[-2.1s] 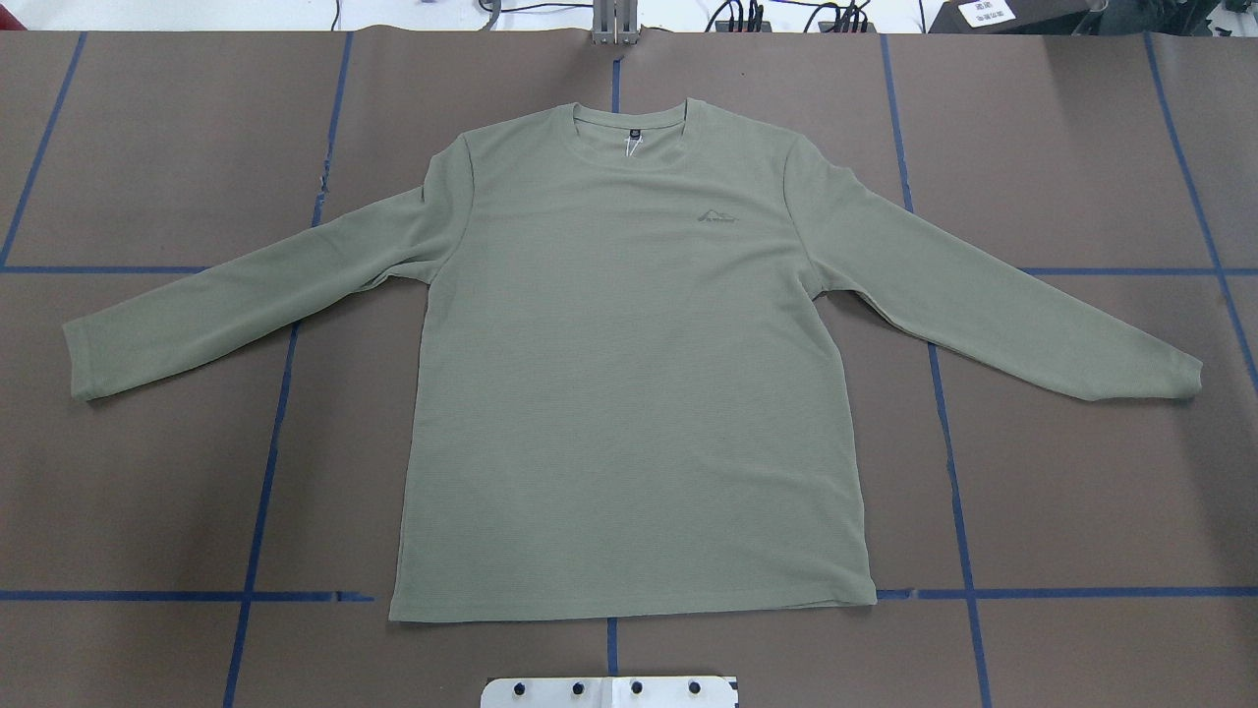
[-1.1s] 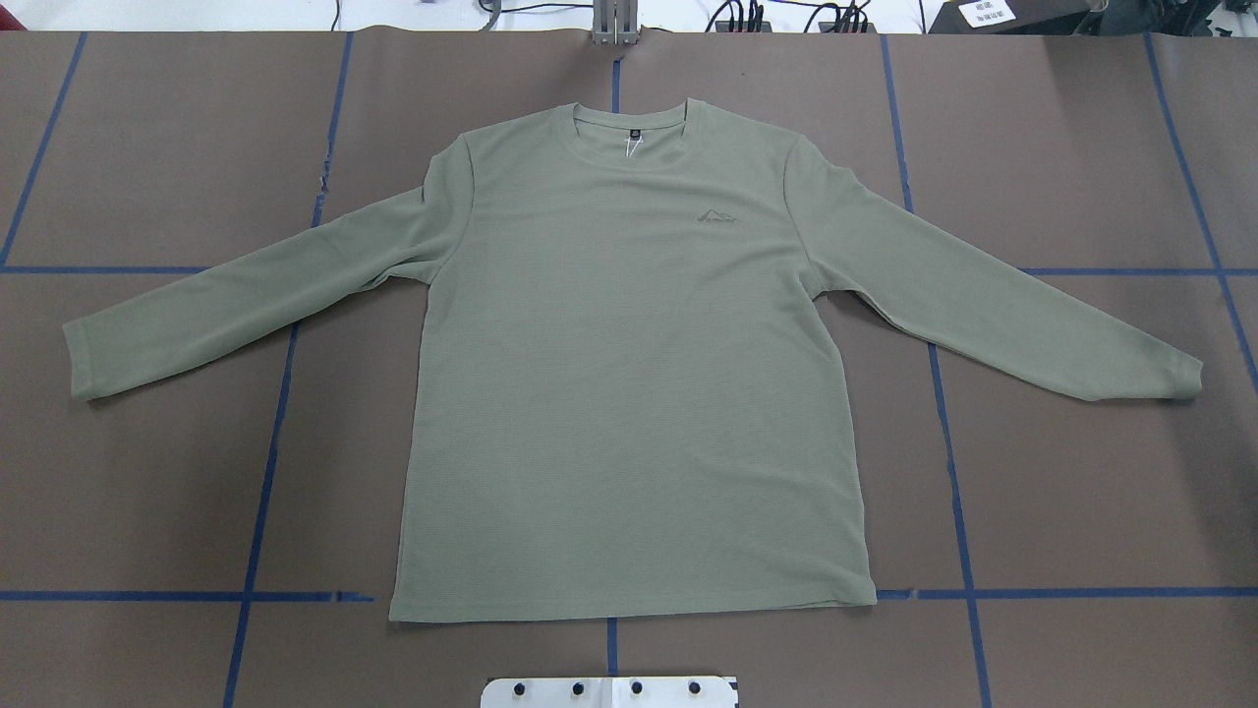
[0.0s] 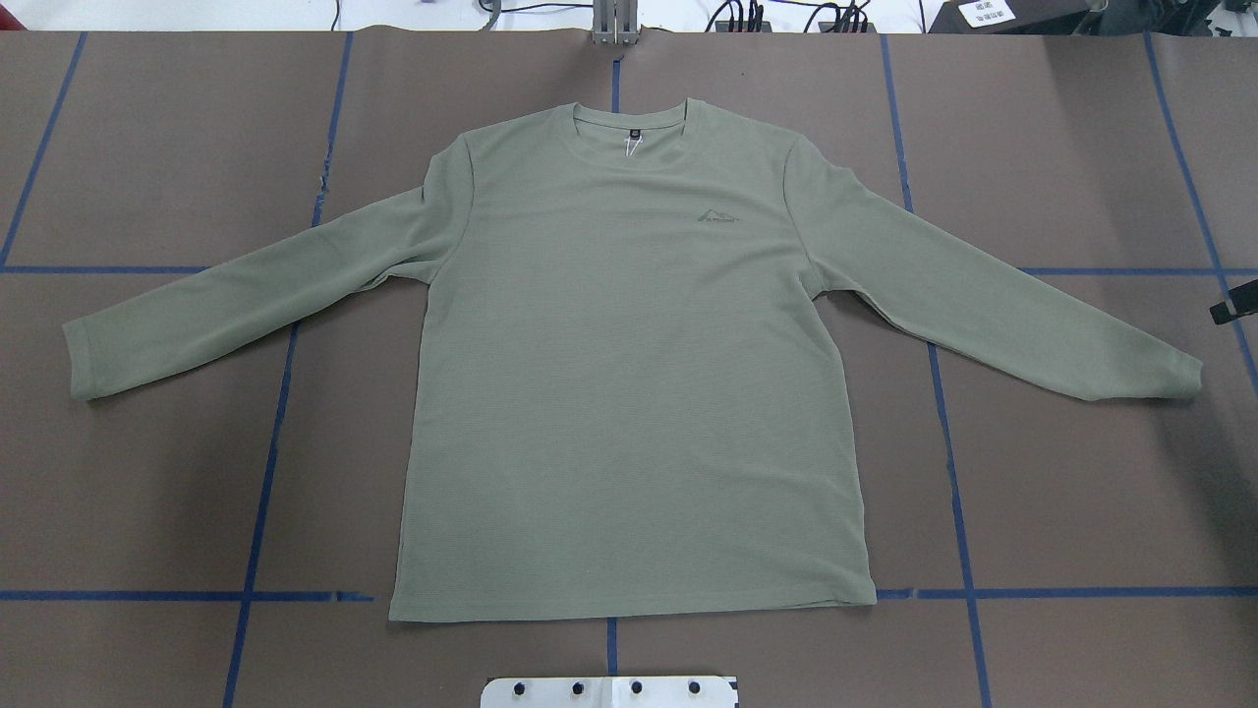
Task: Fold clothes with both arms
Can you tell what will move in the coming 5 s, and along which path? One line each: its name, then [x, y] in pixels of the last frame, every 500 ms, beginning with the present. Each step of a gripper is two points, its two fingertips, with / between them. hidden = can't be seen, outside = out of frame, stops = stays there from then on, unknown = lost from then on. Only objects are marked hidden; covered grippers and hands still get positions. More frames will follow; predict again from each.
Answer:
robot's right gripper: [1216, 316]/outside [1170, 344]/[1232, 339] [1166, 367]/[1229, 363] [1162, 368]/[1221, 363] [1160, 370]/[1208, 365] [1163, 377]/[1214, 373] [1161, 380]/[1222, 375] [1160, 379]/[1217, 375] [1173, 379]/[1186, 378] [1171, 375]/[1178, 375] [1175, 320]/[1178, 320]

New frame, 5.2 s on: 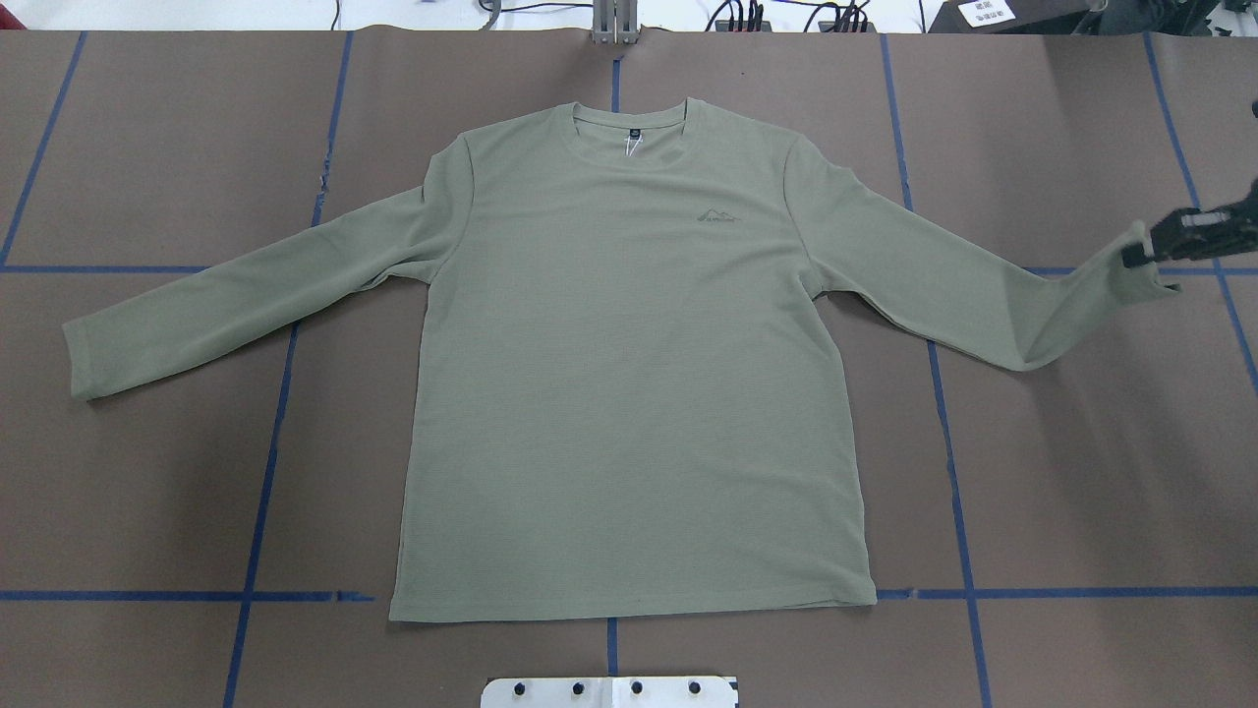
green long-sleeved shirt: [631, 352] [614, 354] [597, 356] stops
robot's left gripper: outside outside outside outside outside outside outside outside outside outside/[42, 244] [25, 322]/[95, 311]
robot's right gripper: [1114, 253]/[1117, 254] [866, 153]/[869, 153] [684, 76]/[687, 76] [527, 117]/[531, 117] [504, 173]/[507, 173] [481, 204]/[484, 204] [428, 257]/[448, 253] [384, 283]/[456, 268] [420, 244]/[498, 235] [591, 199]/[671, 201] [827, 197]/[907, 194]

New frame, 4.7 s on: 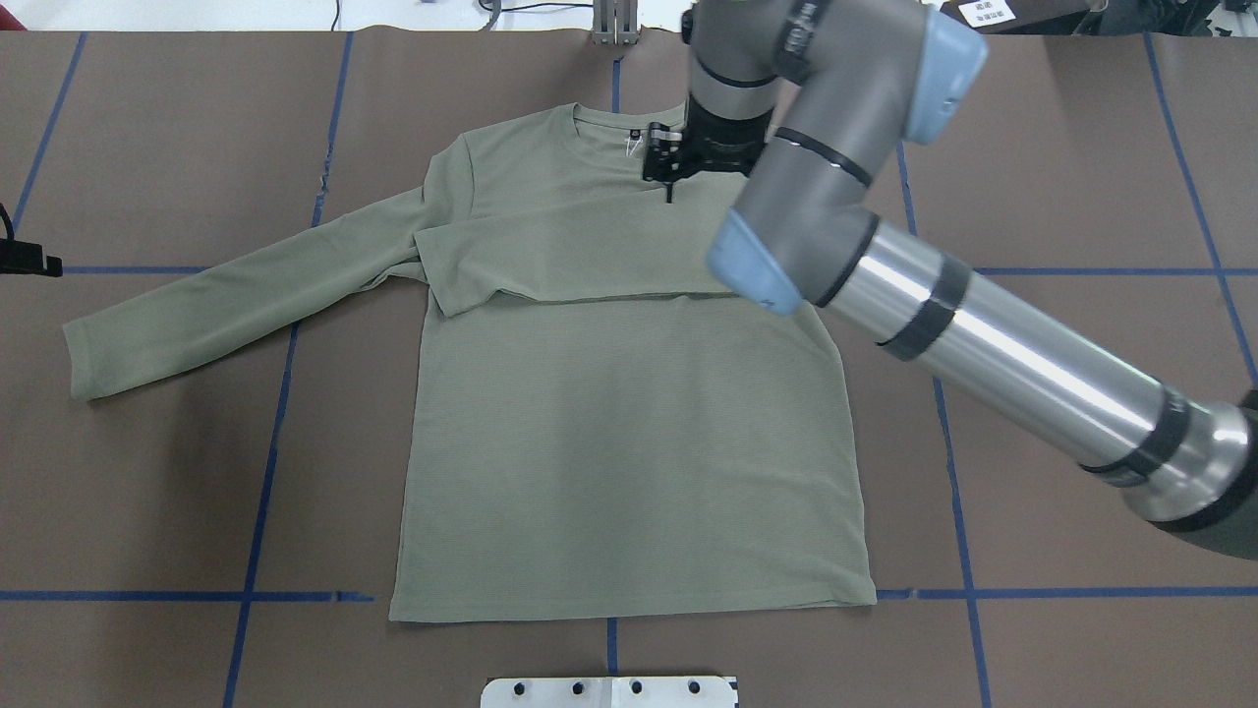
green long-sleeved shirt: [590, 362] [590, 362] [590, 362] [590, 362] [590, 362] [590, 362] [591, 362] [601, 362] [614, 362] [626, 358] [630, 363]
robot's left gripper: outside/[57, 269] [40, 339]/[110, 327] [44, 353]/[112, 341] [49, 355]/[106, 345] [63, 353]/[97, 347] [80, 345]/[85, 344] [98, 332]/[101, 332] [200, 261]/[203, 260] [328, 148]/[331, 146] [519, 14]/[522, 11] [705, 64]/[708, 61]
robot's right gripper: [673, 197]/[752, 199] [886, 196]/[967, 189] [931, 194]/[1012, 186] [931, 191]/[1013, 185] [930, 190]/[1012, 184] [928, 191]/[1010, 185] [938, 191]/[1020, 186] [993, 230]/[1077, 226] [1077, 274]/[1163, 268] [1117, 289]/[1204, 282] [1135, 284]/[1223, 278]

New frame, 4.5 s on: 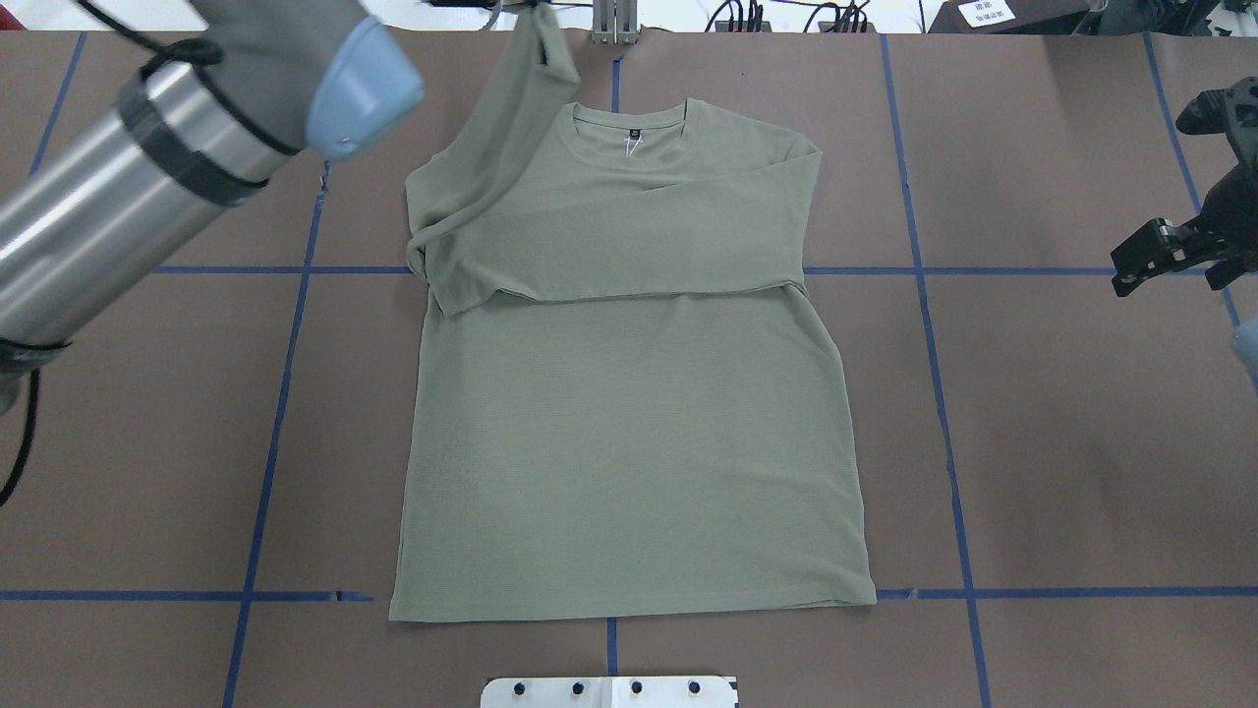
robot's left gripper: [538, 9]/[542, 5] [709, 71]/[712, 68] [721, 147]/[724, 144] [802, 233]/[807, 228] [779, 263]/[820, 228] [669, 266]/[734, 224] [487, 295]/[560, 270] [399, 327]/[474, 307] stops
robot's right gripper: [1119, 289]/[1206, 282] [1136, 283]/[1224, 277] [1132, 280]/[1220, 276] [1127, 279]/[1214, 275] [1119, 278]/[1205, 273] [1071, 271]/[1152, 271] [965, 346]/[1041, 357] [860, 473]/[936, 488] [810, 551]/[886, 563] [804, 568]/[880, 579] [809, 574]/[884, 589]

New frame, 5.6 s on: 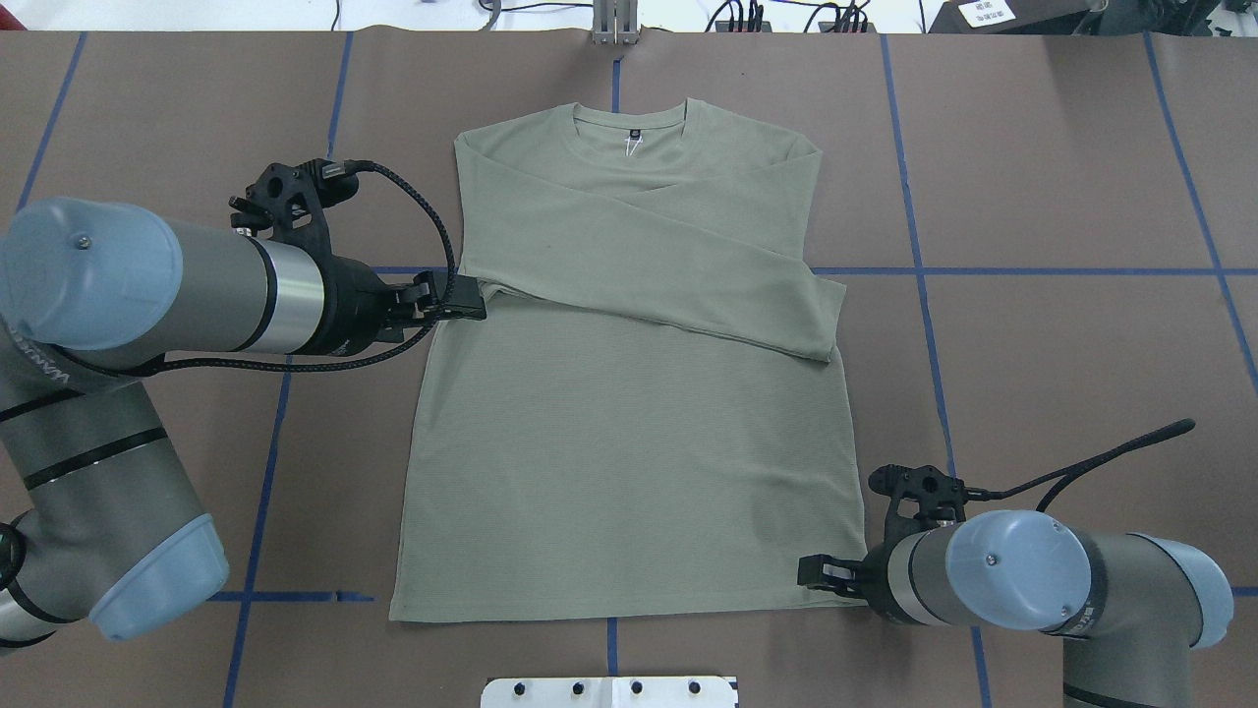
robot's left gripper: [405, 329]/[480, 308] [405, 327]/[480, 307] [406, 328]/[481, 307] [406, 327]/[481, 307] [393, 335]/[467, 313] [367, 462]/[440, 435] [360, 568]/[432, 538] [362, 593]/[428, 566] [368, 603]/[428, 580] [379, 599]/[423, 582] [382, 598]/[422, 583]
robot's right gripper: [813, 578]/[884, 593] [818, 578]/[881, 593] [826, 579]/[872, 591] [832, 584]/[858, 592] [836, 582]/[839, 582] [837, 563]/[840, 564] [835, 553]/[838, 554] [835, 546]/[838, 547] [837, 544]/[840, 544] [841, 538]/[843, 539] [844, 532]/[847, 533]

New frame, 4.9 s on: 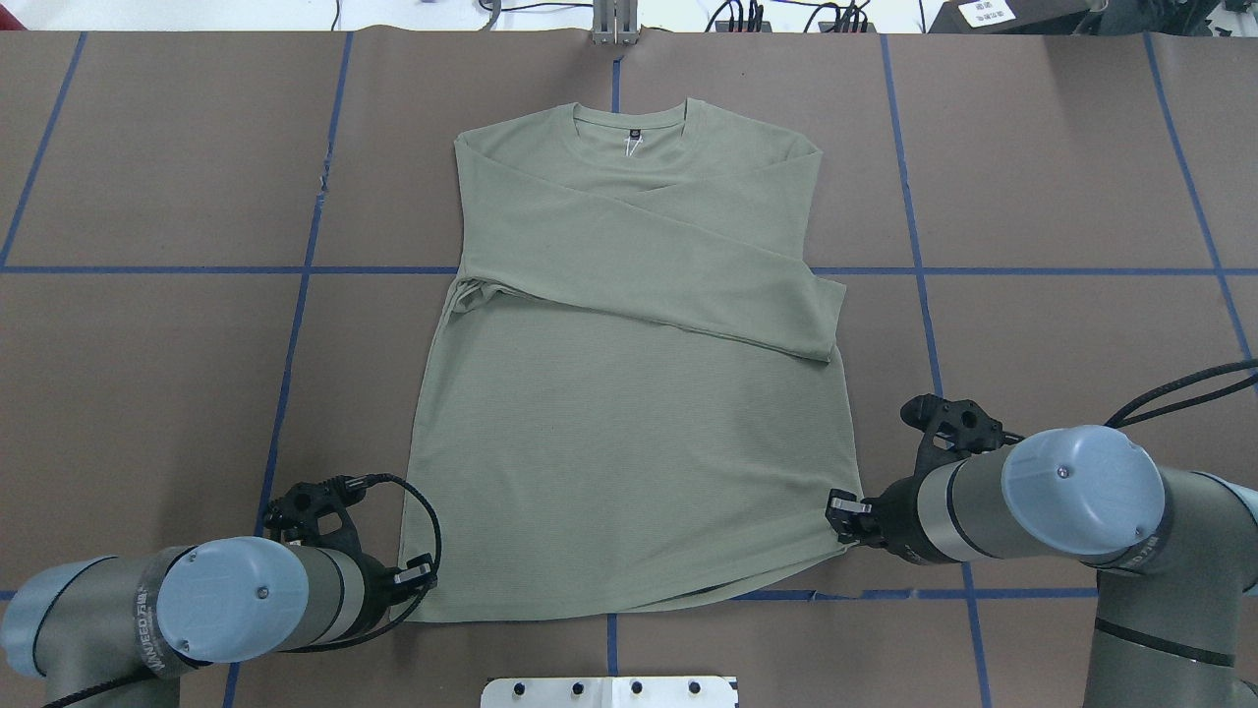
green long-sleeved shirt: [633, 368] [633, 368] [633, 368] [633, 368] [633, 368] [635, 387] [642, 445] [645, 479] [638, 453] [630, 386] [633, 376]
robot's left gripper: [382, 598]/[422, 583] [386, 599]/[426, 583] [391, 601]/[429, 586] [401, 598]/[421, 590] [416, 595]/[419, 594] [397, 609]/[399, 608] [399, 690]/[401, 689] outside [385, 686]/[388, 684] [382, 524]/[384, 522] [391, 391]/[393, 390]
robot's right gripper: [844, 532]/[846, 533] [847, 528]/[849, 529] [847, 527]/[850, 528] [848, 525]/[850, 526] [850, 524]/[852, 525] [875, 546]/[878, 547] [911, 619]/[914, 620] [936, 657]/[939, 659] [899, 542]/[902, 543] [885, 424]/[888, 426] [873, 348]/[875, 349]

